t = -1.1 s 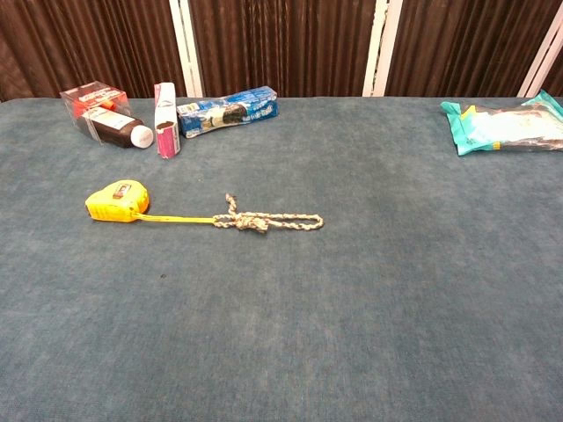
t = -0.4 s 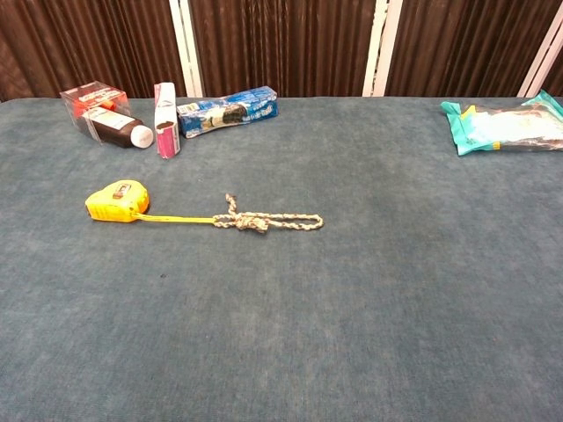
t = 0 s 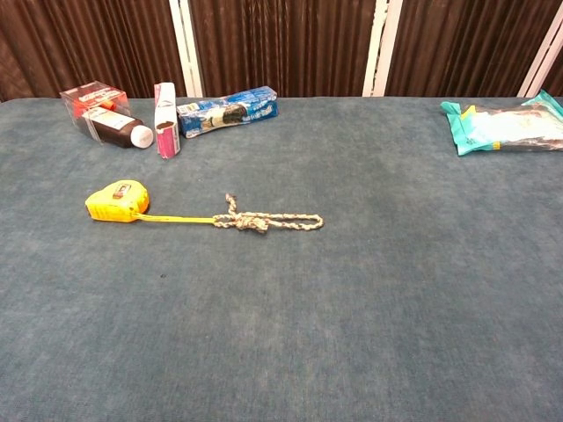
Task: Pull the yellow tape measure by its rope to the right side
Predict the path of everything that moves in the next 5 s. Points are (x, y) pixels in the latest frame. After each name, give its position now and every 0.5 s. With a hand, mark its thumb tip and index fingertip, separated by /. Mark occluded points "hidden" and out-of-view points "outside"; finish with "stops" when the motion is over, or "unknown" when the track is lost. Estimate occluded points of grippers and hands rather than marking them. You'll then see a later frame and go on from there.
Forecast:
yellow tape measure: (118, 201) (118, 201) (118, 201) (118, 201) (118, 201) (118, 201) (118, 201) (119, 201) (133, 206) (179, 210) (255, 210)
knotted braided rope loop: (263, 220) (263, 220) (263, 220) (263, 220) (263, 220) (263, 221) (263, 221) (265, 221) (286, 208) (334, 186) (412, 167)
five-fingered robot hand: outside (458, 222)/(410, 150) (357, 218)/(337, 189) (332, 224)/(317, 203) (305, 237)/(292, 218) (297, 241)/(289, 226) (304, 235)/(295, 224) (308, 227)/(304, 223) (331, 209)/(328, 205) (382, 178)/(379, 174) (465, 151)/(461, 147)

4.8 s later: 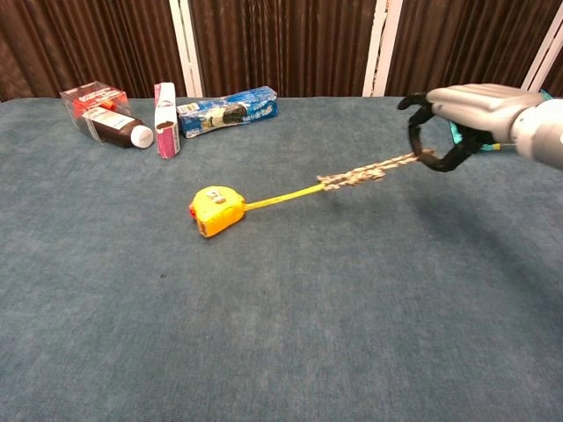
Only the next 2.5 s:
yellow tape measure: (216, 210) (314, 209) (433, 208) (504, 208) stops
knotted braided rope loop: (372, 171) (472, 161) (552, 158) hidden hidden hidden
five-fingered robot hand: (421, 157)/(418, 154) (530, 142)/(526, 137) outside outside (554, 130)/(531, 24) outside

